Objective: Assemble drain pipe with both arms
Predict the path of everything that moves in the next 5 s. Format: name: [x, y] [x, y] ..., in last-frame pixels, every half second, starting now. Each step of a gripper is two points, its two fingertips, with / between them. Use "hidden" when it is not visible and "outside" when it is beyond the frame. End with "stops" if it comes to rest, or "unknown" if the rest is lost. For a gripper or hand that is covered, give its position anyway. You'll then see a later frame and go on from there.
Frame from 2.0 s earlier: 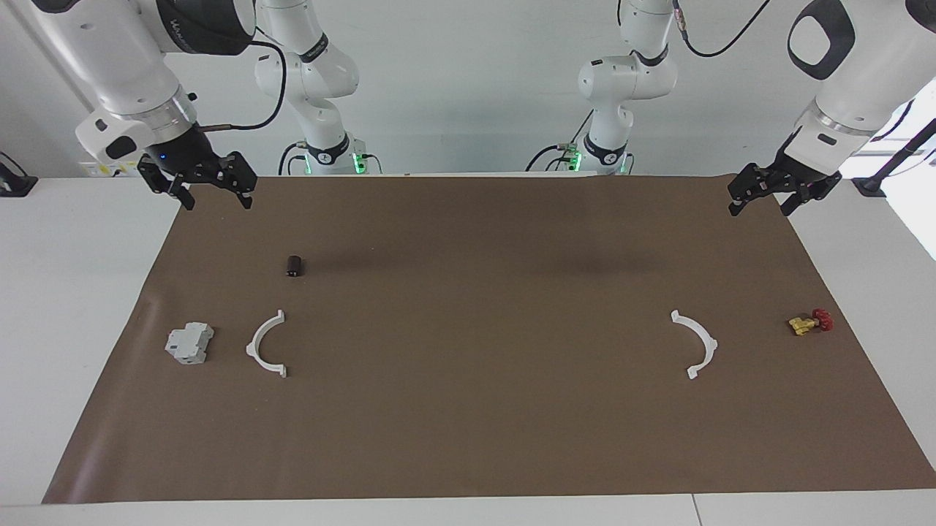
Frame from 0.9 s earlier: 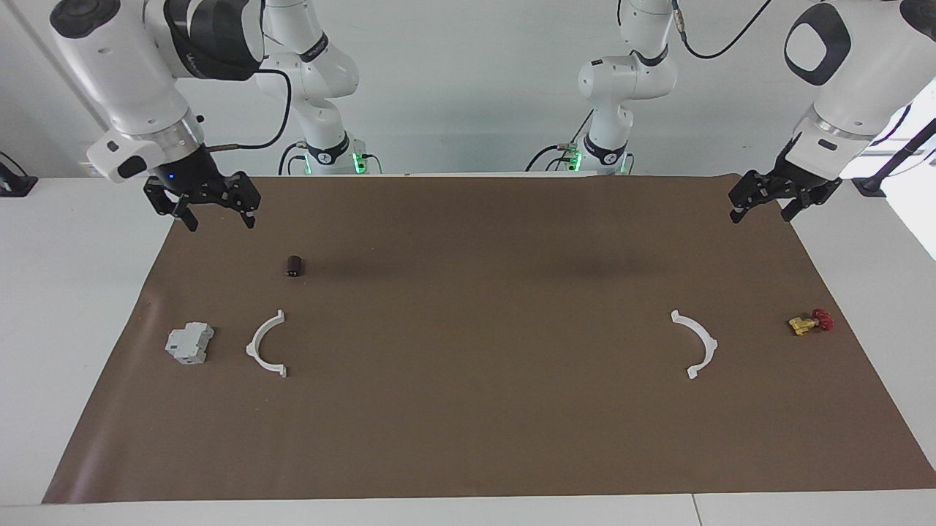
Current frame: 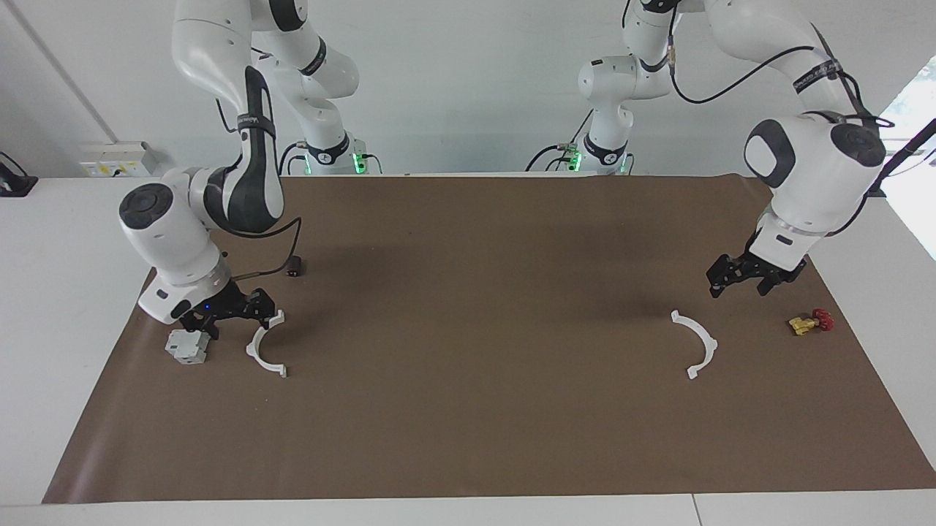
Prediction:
white half-ring pipe clamp: [265, 343] [265, 343] [266, 343] [315, 339] [439, 327] [463, 329] [472, 329] stops
white half-ring pipe clamp: [698, 343] [698, 343] [698, 343] [700, 343] [707, 343] [722, 330] [733, 309] [723, 308] [654, 312] [553, 328] [519, 334]
robot's left gripper: [708, 314]/[750, 312] [699, 339]/[739, 338] [702, 345]/[740, 345] [713, 348]/[722, 348] [720, 347]/[729, 347] [744, 327]/[754, 327] [751, 307]/[761, 307] [730, 310]/[740, 309] [645, 312]/[654, 310] [553, 329]/[562, 327] [529, 337]/[538, 337]
robot's right gripper: [222, 347]/[264, 336] [235, 356]/[268, 347] [248, 354]/[261, 350] [278, 348]/[288, 345] [425, 331]/[434, 330] [448, 336]/[457, 335] [455, 334]/[465, 333] [422, 336]/[462, 332] [289, 271]/[339, 275] [232, 211]/[282, 215] [232, 217]/[282, 219]

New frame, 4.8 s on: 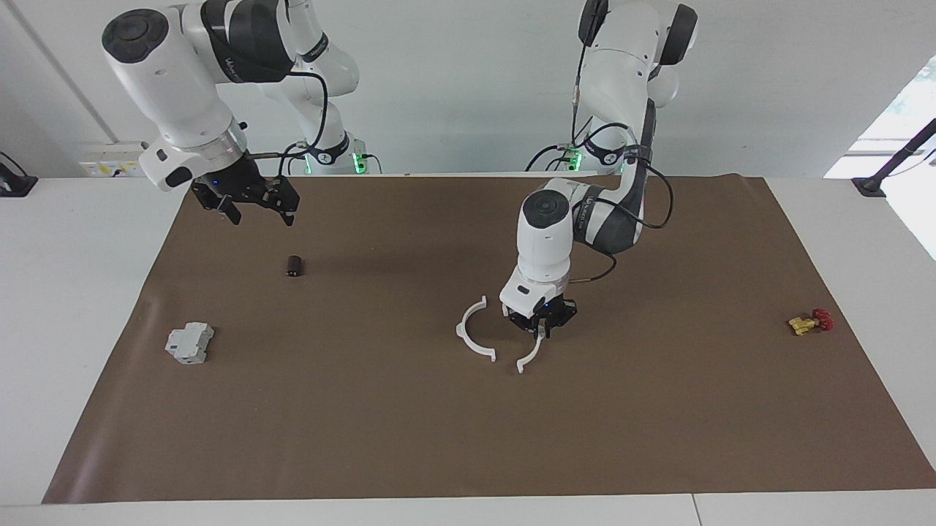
white half-ring pipe clamp: [525, 336] [509, 331] [506, 329] stops
robot's left gripper: [535, 338]/[544, 337] [520, 333]/[528, 333] [517, 332]/[526, 331] [514, 330]/[523, 330] [510, 328]/[519, 328] [510, 329]/[519, 328] [510, 329]/[518, 329] [510, 330]/[518, 330] [502, 329]/[530, 329] [548, 311]/[589, 305] [627, 290]/[668, 282]
robot's right gripper: [239, 220]/[288, 221] [229, 217]/[279, 218] [217, 219]/[268, 219] [199, 219]/[250, 220] [200, 220]/[250, 220] [200, 220]/[250, 220] [198, 217]/[249, 217] [189, 192]/[242, 192] stops

